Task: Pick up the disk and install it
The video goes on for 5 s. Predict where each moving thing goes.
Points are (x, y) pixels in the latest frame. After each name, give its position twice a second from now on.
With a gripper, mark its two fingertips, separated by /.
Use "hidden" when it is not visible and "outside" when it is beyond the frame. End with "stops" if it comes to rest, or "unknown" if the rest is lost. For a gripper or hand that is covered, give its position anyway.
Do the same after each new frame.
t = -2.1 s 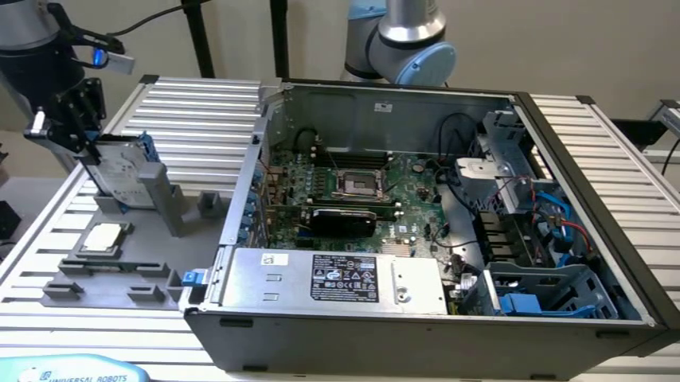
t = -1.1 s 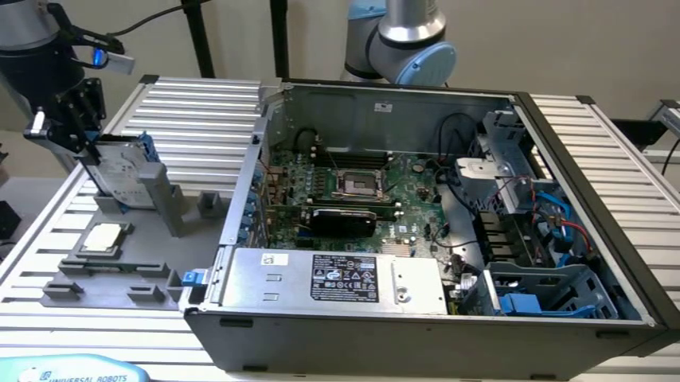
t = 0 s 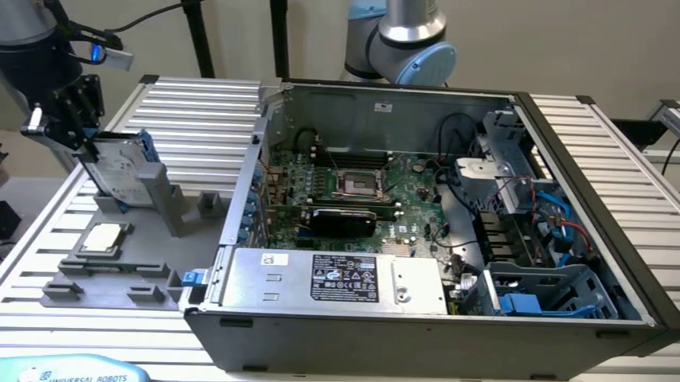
hard disk in blue caddy: (132, 171) (126, 162) (121, 152) (115, 140) (110, 127) (110, 114) (117, 98) (127, 83) (141, 72) (154, 60) (168, 49)
black two-finger gripper: (91, 160)/(98, 150) (85, 150)/(91, 140) (78, 139)/(84, 128) (71, 126)/(78, 115) (65, 112)/(72, 101) (64, 97)/(72, 86) (71, 80)/(79, 70) (80, 64)/(87, 55) (93, 49)/(100, 42) (105, 33)/(112, 29) (118, 18)/(124, 16)

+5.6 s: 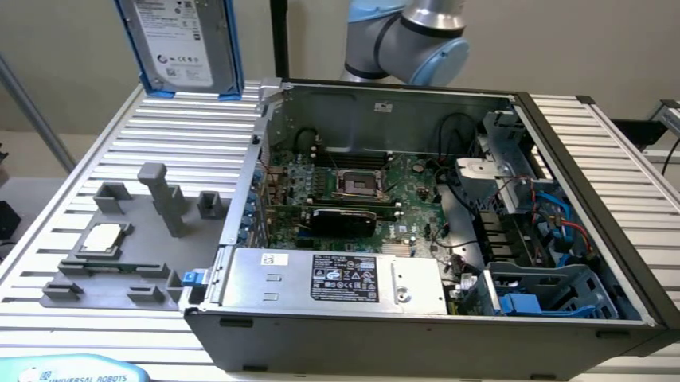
hard disk in blue caddy: (184, 36) (203, 38) (223, 40) (242, 45) (259, 52) (276, 61) (296, 71) (317, 82) (337, 93) (363, 102) (388, 110)
black two-finger gripper: (133, 0)/(139, 0) (153, 1)/(159, 0) (174, 2)/(180, 0) (196, 8)/(200, 1) (214, 17)/(218, 8) (233, 27)/(236, 18) (255, 41)/(257, 31) (277, 55)/(278, 45) (299, 69)/(300, 58) (326, 80)/(327, 68) (353, 90)/(352, 78)

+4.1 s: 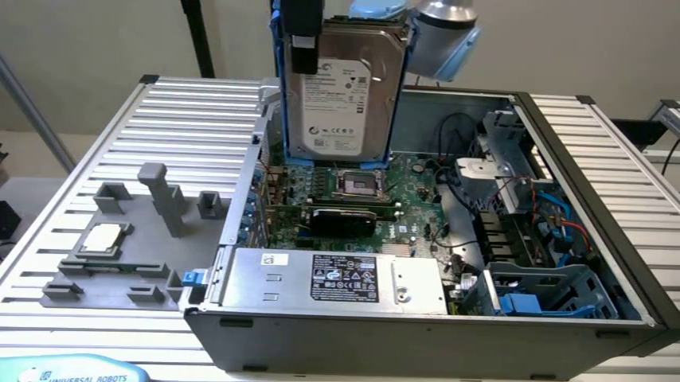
hard disk in blue caddy: (342, 95) (368, 103) (393, 111) (418, 120) (440, 131) (462, 141) (484, 152) (506, 162) (529, 175) (549, 187) (567, 198)
black two-finger gripper: (305, 71)/(306, 60) (331, 82)/(332, 70) (358, 92)/(357, 80) (385, 101)/(382, 89) (408, 113)/(405, 101) (431, 125)/(428, 113) (454, 137)/(451, 125) (477, 149)/(473, 136) (502, 162)/(497, 149) (527, 174)/(521, 161) (550, 185)/(543, 172)

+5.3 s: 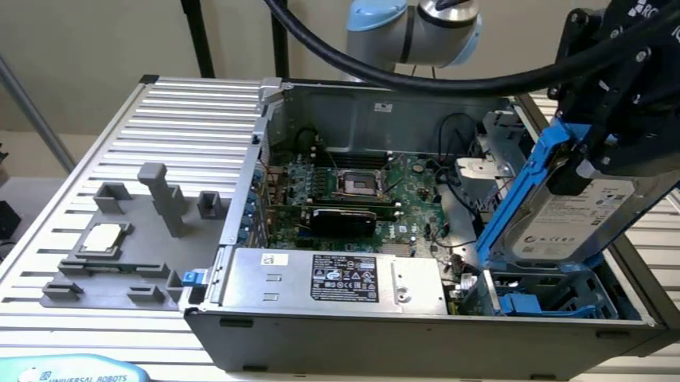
hard disk in blue caddy: (577, 205) (587, 215) (597, 225) (594, 227) (591, 229) (587, 231) (585, 233) (583, 235) (581, 237) (579, 240) (576, 244)
black two-finger gripper: (563, 192)/(556, 178) (579, 202)/(571, 188) (595, 211)/(586, 197) (592, 214)/(583, 200) (588, 216)/(580, 203) (585, 219)/(577, 205) (583, 221)/(574, 208) (581, 223)/(572, 209) (579, 226)/(571, 212) (577, 229)/(569, 215) (575, 232)/(567, 218)

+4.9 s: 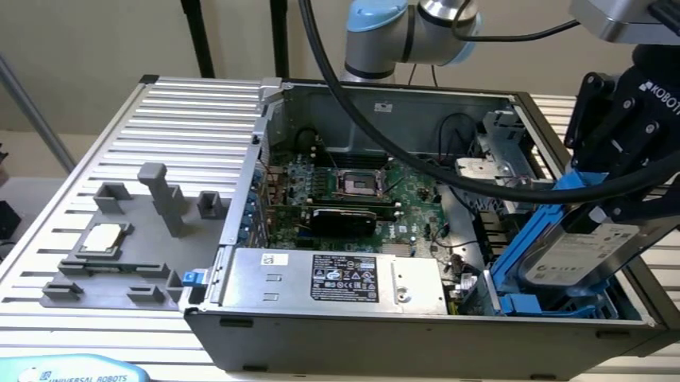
hard disk in blue caddy: (577, 243) (573, 247) (570, 250) (567, 254) (564, 256) (561, 258) (558, 260) (555, 262) (554, 263) (553, 264) (544, 277)
black two-finger gripper: (576, 231)/(567, 218) (573, 235)/(565, 221) (570, 239)/(562, 225) (567, 242)/(559, 228) (564, 246)/(555, 232) (561, 247)/(552, 234) (558, 249)/(549, 235) (555, 251)/(547, 237) (554, 251)/(545, 238) (552, 252)/(543, 239) (557, 254)/(542, 232)

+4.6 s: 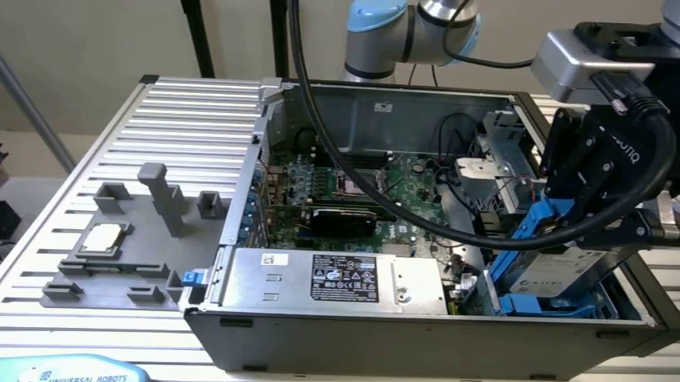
hard disk in blue caddy: (552, 264) (541, 281) (530, 297) stops
black two-finger gripper: (551, 253)/(543, 239) (559, 254)/(541, 230) (566, 256)/(540, 221) (577, 257)/(549, 221) (589, 257)/(561, 222) (597, 258)/(570, 224) (598, 258)/(572, 224) stops

